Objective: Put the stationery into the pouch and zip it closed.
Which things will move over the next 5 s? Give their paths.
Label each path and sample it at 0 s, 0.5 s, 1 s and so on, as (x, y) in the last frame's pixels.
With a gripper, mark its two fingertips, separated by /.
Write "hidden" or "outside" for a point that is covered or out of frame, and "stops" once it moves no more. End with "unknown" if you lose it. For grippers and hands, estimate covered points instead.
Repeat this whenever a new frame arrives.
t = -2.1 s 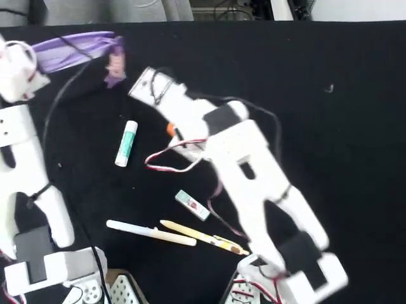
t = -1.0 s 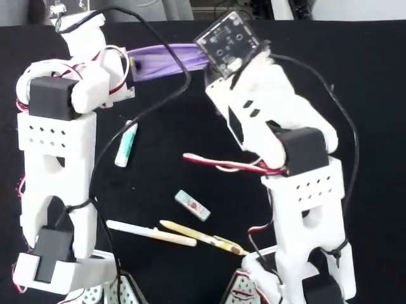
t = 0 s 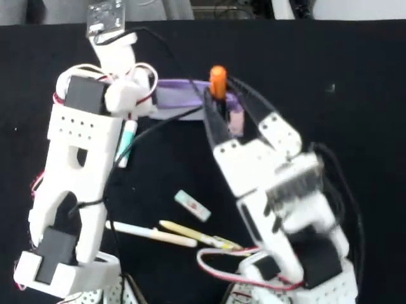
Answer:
purple mesh pouch: (195, 100) (208, 103) (209, 103) (209, 103) (209, 103) (209, 103) (168, 86) (127, 69) (95, 63) (66, 60) (29, 56)
orange and black marker: (219, 97) (219, 99) (240, 106) (239, 108) (221, 97) (206, 100) hidden hidden hidden hidden hidden
left gripper: (155, 100)/(155, 95) (168, 104)/(168, 99) (171, 105)/(171, 100) (171, 105)/(171, 100) (171, 105)/(171, 100) (171, 105)/(171, 100) (131, 93)/(130, 88) (91, 81)/(89, 76) (61, 78)/(58, 73) (32, 78)/(29, 72) (6, 79)/(4, 74)
right gripper: (207, 89)/(226, 77) (207, 96)/(229, 86) (235, 100)/(260, 99) (233, 103)/(255, 98) (214, 94)/(241, 93) (201, 87)/(239, 67) (202, 97)/(239, 74) (202, 106)/(240, 81) (185, 146)/(216, 119) (163, 193)/(186, 165) (147, 223)/(160, 197)

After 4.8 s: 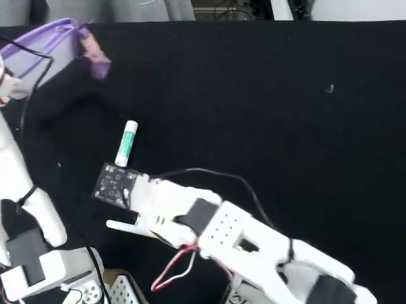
purple mesh pouch: (39, 57) (13, 56) (12, 56) (12, 56) (12, 56) (49, 54) (123, 63) (181, 82) (205, 99) (210, 103) (211, 103)
pale blue and cream pen: (152, 233) hidden hidden hidden hidden (197, 131) (219, 99) (258, 118) (253, 114) (245, 112) (230, 97)
left gripper: (10, 78)/(6, 73) (0, 80)/(0, 75) (0, 80)/(0, 75) (0, 80)/(0, 75) (0, 80)/(0, 75) (24, 75)/(21, 70) (86, 76)/(84, 71) (139, 88)/(138, 83) (164, 100)/(164, 95) (170, 103)/(170, 98) (171, 104)/(171, 99)
right gripper: (151, 217)/(167, 189) (141, 234)/(150, 210) (141, 234)/(146, 219) (141, 228)/(144, 220) (147, 192)/(151, 184) (171, 132)/(182, 125) (203, 88)/(218, 79) (247, 113)/(270, 107) (245, 110)/(269, 109) (239, 109)/(263, 110) (224, 95)/(248, 94)

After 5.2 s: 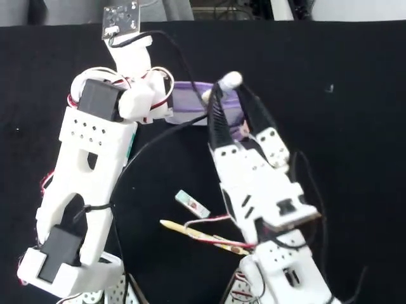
purple mesh pouch: (211, 103) (211, 101) (203, 98) (180, 80) (88, 47) (63, 49) (40, 49) (31, 48) (37, 47) (90, 57) (153, 78)
pale blue and cream pen: (222, 87) (205, 81) (193, 86) (166, 75) hidden hidden hidden hidden hidden (118, 60) (147, 73)
yellow patterned pen: (204, 237) (204, 237) (204, 237) (204, 237) (204, 237) (204, 237) hidden hidden hidden hidden (222, 66)
left gripper: (171, 104)/(171, 99) (170, 104)/(170, 99) (162, 101)/(162, 96) (138, 87)/(137, 82) (51, 68)/(49, 63) (32, 70)/(29, 65) (10, 70)/(8, 65) (2, 70)/(1, 65) (7, 69)/(5, 64) (57, 73)/(54, 68) (114, 86)/(112, 81)
right gripper: (215, 85)/(239, 82) (197, 79)/(211, 76) (197, 77)/(233, 65) (206, 72)/(262, 56) (184, 108)/(239, 72) (180, 189)/(197, 134) (174, 220)/(185, 184) (174, 221)/(181, 200) (176, 191)/(181, 181) (189, 146)/(196, 139) (203, 73)/(215, 64)

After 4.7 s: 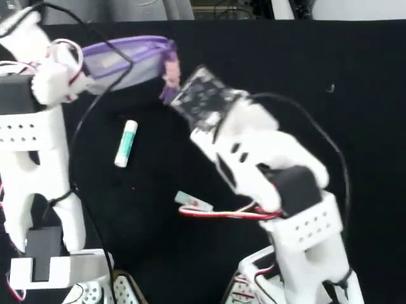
purple mesh pouch: (125, 64) (171, 88) (174, 91) (176, 94) (176, 95) (176, 94) (166, 91) (142, 75) (103, 64) (58, 60) (36, 58)
pale blue and cream pen: (118, 60) (166, 82) (167, 86) (168, 90) (169, 91) (169, 91) hidden hidden hidden hidden hidden
yellow patterned pen: hidden (222, 66) (221, 55) (220, 44) (215, 43) (185, 51) hidden hidden hidden hidden hidden
left gripper: (88, 77)/(86, 72) (132, 92)/(130, 87) (134, 94)/(132, 89) (136, 96)/(135, 91) (136, 96)/(135, 91) (136, 96)/(135, 91) (126, 93)/(125, 88) (104, 81)/(101, 76) (69, 75)/(66, 70) (29, 74)/(25, 69) (9, 73)/(6, 68)
right gripper: (197, 124)/(206, 117) (207, 39)/(221, 29) (214, 27)/(232, 18) (221, 15)/(242, 6) (223, 15)/(246, 10) (184, 22)/(199, 18) (172, 36)/(220, 18) (222, 43)/(280, 23) (206, 99)/(253, 74) (186, 170)/(214, 145) (182, 199)/(196, 182)

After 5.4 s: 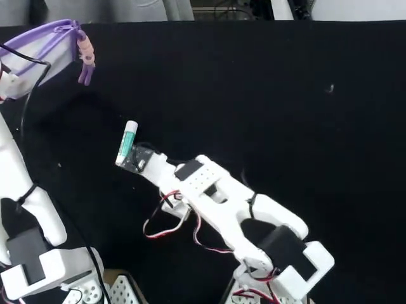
purple mesh pouch: (36, 58) (36, 58) (83, 64) (153, 84) (172, 94) (173, 93) (162, 91) (127, 83) (43, 59) (2, 61) (2, 61)
mint green eraser: hidden hidden hidden (212, 77) (207, 60) (181, 65) hidden hidden hidden hidden hidden
left gripper: (8, 73)/(5, 68) (8, 73)/(5, 68) (51, 75)/(48, 70) (117, 87)/(115, 82) (134, 93)/(132, 88) (133, 93)/(132, 88) (123, 91)/(121, 86) (93, 85)/(90, 80) (18, 74)/(15, 69) (0, 77)/(0, 72) (0, 77)/(0, 72)
right gripper: (185, 205)/(190, 195) (186, 172)/(194, 163) (185, 105)/(199, 96) (195, 61)/(216, 51) (193, 60)/(218, 53) (170, 67)/(190, 58) (152, 73)/(180, 56) (146, 83)/(186, 57) (147, 98)/(185, 81) (125, 113)/(153, 115) (123, 131)/(145, 132)

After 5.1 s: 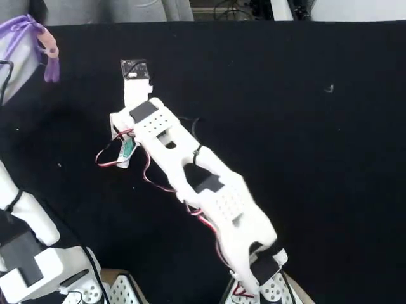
purple mesh pouch: (2, 61) (6, 61) (40, 62) (80, 64) (121, 66) (147, 76) (163, 83) (165, 84) (166, 85) (169, 87) (173, 89)
green and white glue stick: (128, 145) (125, 147) (148, 120) (177, 85) (206, 51) (211, 67) (219, 80) (225, 81) (218, 71) (197, 67) (177, 63)
left gripper: (0, 77)/(0, 72) (0, 76)/(0, 72) (24, 76)/(23, 72) (53, 76)/(51, 72) (83, 77)/(80, 72) (108, 83)/(105, 78) (124, 87)/(121, 82) (125, 88)/(122, 83) (127, 89)/(124, 84) (130, 90)/(128, 85) (134, 92)/(132, 87)
right gripper: (122, 134)/(143, 136) (120, 133)/(134, 134) (146, 100)/(158, 103) (178, 60)/(191, 64) (210, 20)/(224, 25) (214, 36)/(229, 41) (220, 46)/(238, 48) (227, 42)/(249, 40) (219, 39)/(243, 34) (197, 42)/(220, 35) (175, 45)/(197, 36)

